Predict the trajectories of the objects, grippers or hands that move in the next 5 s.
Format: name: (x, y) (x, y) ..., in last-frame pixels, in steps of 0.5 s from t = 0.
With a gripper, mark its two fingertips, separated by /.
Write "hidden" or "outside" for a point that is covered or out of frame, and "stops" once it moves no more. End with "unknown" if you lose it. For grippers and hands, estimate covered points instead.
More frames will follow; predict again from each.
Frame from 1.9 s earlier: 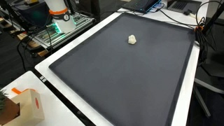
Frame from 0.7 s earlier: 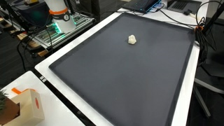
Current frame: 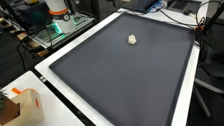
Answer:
gripper: (115, 6)/outside (114, 22)/(128, 15) (114, 33)/(127, 29) (116, 37)/(129, 35) (119, 41)/(133, 40) (123, 39)/(137, 38) (128, 34)/(140, 32) (131, 29)/(141, 28) (134, 26)/(139, 25) (135, 25)/(137, 24) (133, 25)/(133, 24)

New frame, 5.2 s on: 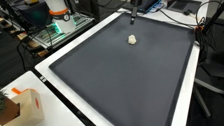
gripper: (132, 24)/(132, 23) (130, 24)/(128, 22) (128, 23)/(126, 21) (127, 21)/(124, 17) (128, 17)/(126, 12) (134, 11)/(134, 4) (135, 3)/outside (135, 2)/outside (133, 12)/(140, 5) (130, 31)/(136, 23) (127, 38)/(134, 31)

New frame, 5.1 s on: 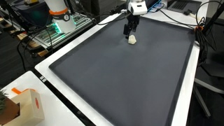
gripper: (127, 39)/(134, 32) (128, 41)/(134, 34) (130, 41)/(133, 37) (132, 40)/(133, 39) (133, 40)/(133, 39) (133, 40)/(134, 39) (132, 40)/(135, 36) (132, 40)/(136, 33) (134, 32)/(138, 26) (135, 15)/(141, 9) (130, 14)/(141, 3)

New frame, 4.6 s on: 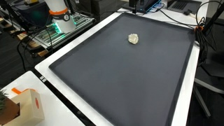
gripper: (135, 13)/(142, 6) (128, 16)/(140, 5) (120, 26)/(134, 16) (117, 35)/(130, 28) (115, 41)/(127, 37) (117, 43)/(130, 42) (119, 44)/(133, 44) (121, 43)/(135, 44) (125, 43)/(138, 43) (130, 42)/(141, 41) (137, 37)/(144, 36)

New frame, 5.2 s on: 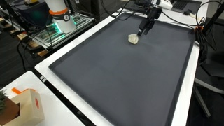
gripper: (139, 36)/(145, 35) (146, 34)/(148, 33) (146, 29)/(146, 27) (142, 26)/(141, 24) (137, 26)/(136, 23) (135, 27)/(134, 24) (133, 29)/(133, 26) (132, 30)/(132, 27) (131, 30)/(133, 26) (132, 28)/(135, 22) (133, 23)/(131, 16)

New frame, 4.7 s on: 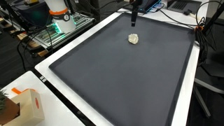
gripper: (133, 26)/(135, 20) (133, 21)/(130, 13) (142, 13)/(133, 7) (143, 7)/(132, 2) (143, 8)/(132, 2) (139, 22)/(128, 16) (137, 29)/(126, 23) (139, 34)/(128, 30) (140, 37)/(128, 33) (138, 39)/(129, 35) (136, 39)/(132, 37)

